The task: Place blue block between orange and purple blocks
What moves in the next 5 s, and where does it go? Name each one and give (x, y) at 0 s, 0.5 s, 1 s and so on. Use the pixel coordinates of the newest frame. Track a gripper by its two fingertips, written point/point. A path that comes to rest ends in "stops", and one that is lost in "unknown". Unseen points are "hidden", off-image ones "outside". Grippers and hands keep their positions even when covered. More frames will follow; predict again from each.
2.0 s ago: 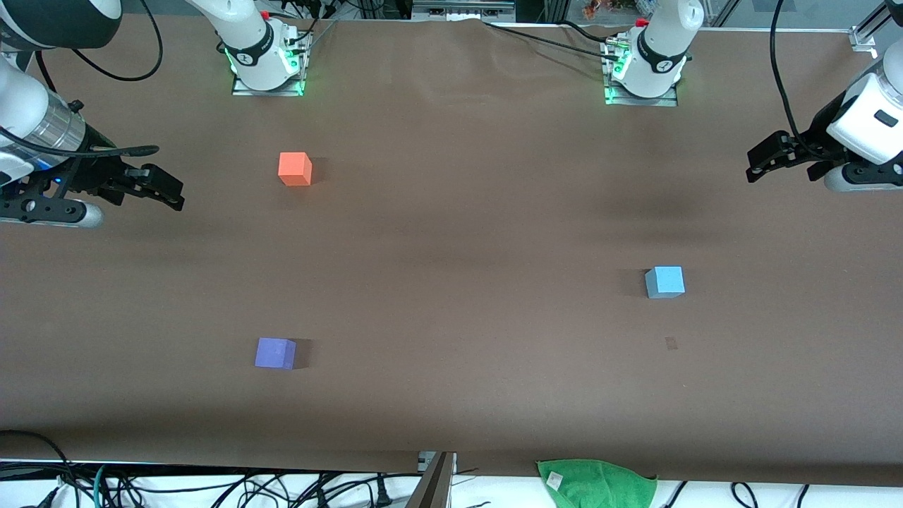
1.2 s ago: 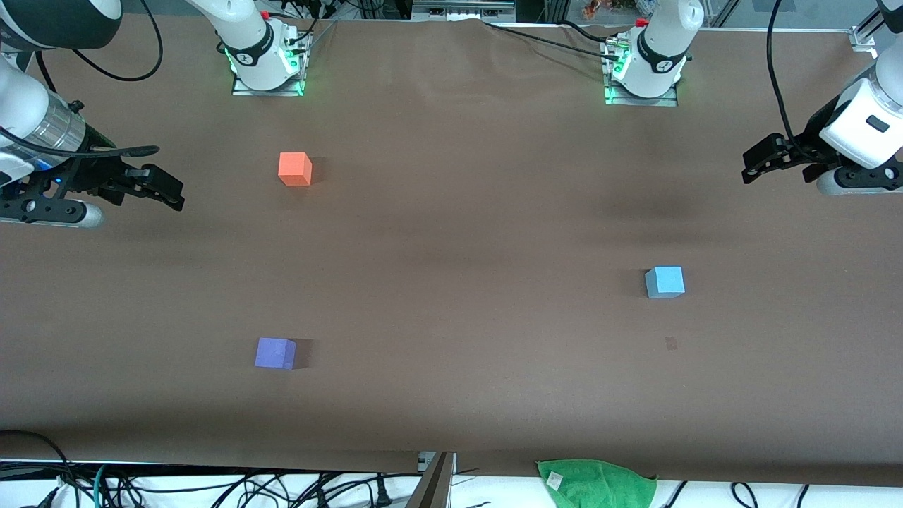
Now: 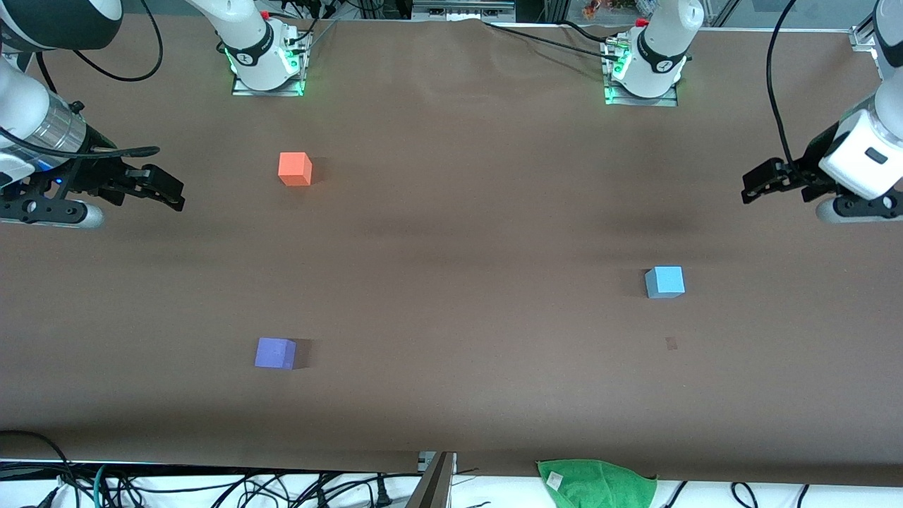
blue block: (665, 282) (665, 282) (665, 282) (665, 282) (665, 282) (666, 285) (656, 277) (584, 251) hidden (453, 244) (453, 244)
robot's left gripper: (745, 198)/(801, 196) (723, 245)/(774, 243) (685, 282)/(728, 281) (660, 286)/(699, 287) (643, 283)/(679, 284) (652, 291)/(675, 292) (653, 279)/(679, 281) (543, 241)/(568, 245) (449, 242)/(471, 244) (439, 245)/(466, 247) (446, 233)/(486, 232)
robot's right gripper: (125, 201)/(179, 205) (125, 201)/(179, 206) (125, 201)/(179, 206) (125, 201)/(179, 206) (125, 201)/(179, 206) (125, 201)/(180, 206) (126, 201)/(180, 206) (126, 201)/(180, 206) (125, 201)/(180, 206) (128, 207)/(182, 211) (136, 216)/(189, 221)

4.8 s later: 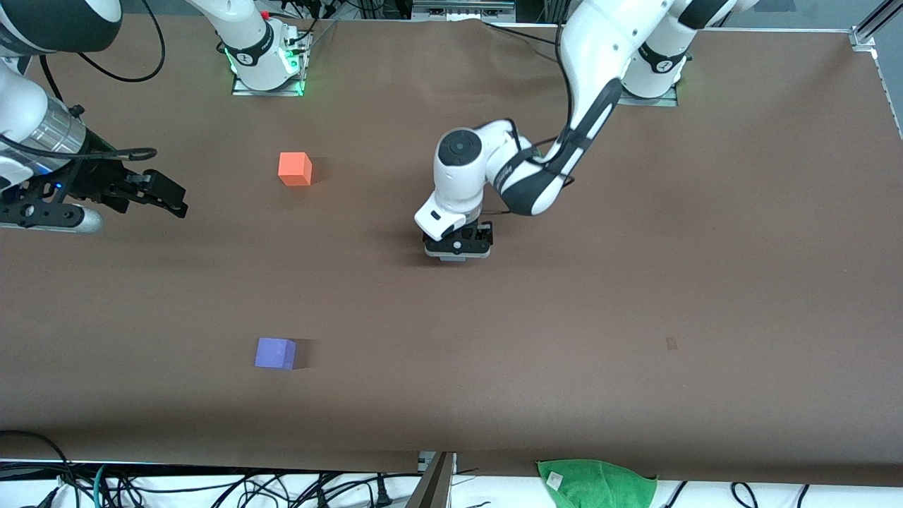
blue block: (453, 244) (453, 244) (453, 244) (453, 244) (453, 244) (453, 244) (453, 244) (453, 244) (417, 246) (361, 250) (305, 253)
robot's left gripper: (437, 247)/(475, 248) (499, 215)/(546, 210) (655, 216)/(711, 213) (729, 154)/(791, 160) (728, 173)/(783, 177) stops
robot's right gripper: (129, 208)/(182, 213) (163, 233)/(212, 237) (226, 244)/(273, 242) (323, 252)/(364, 257) (407, 244)/(445, 253) (423, 243)/(460, 249) (431, 243)/(468, 246) (435, 244)/(471, 247) (440, 248)/(463, 249) (412, 257)/(435, 257) (310, 262)/(335, 261)

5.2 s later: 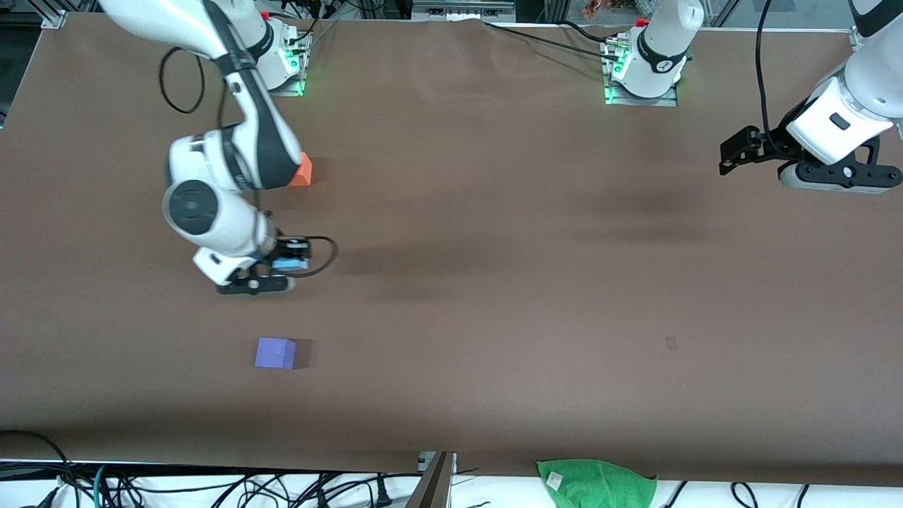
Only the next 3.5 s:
robot's left gripper: (722, 170)/(776, 174) (722, 170)/(776, 174) (722, 169)/(776, 174) (725, 157)/(780, 162) (725, 163)/(780, 168) (736, 179)/(792, 184) (741, 183)/(800, 188) (746, 190)/(805, 195)
robot's right gripper: (276, 258)/(301, 257) (273, 258)/(296, 257) (279, 260)/(300, 260) (270, 261)/(306, 260) (258, 268)/(299, 265) (206, 234)/(254, 232) (132, 170)/(188, 169) (95, 163)/(151, 158)

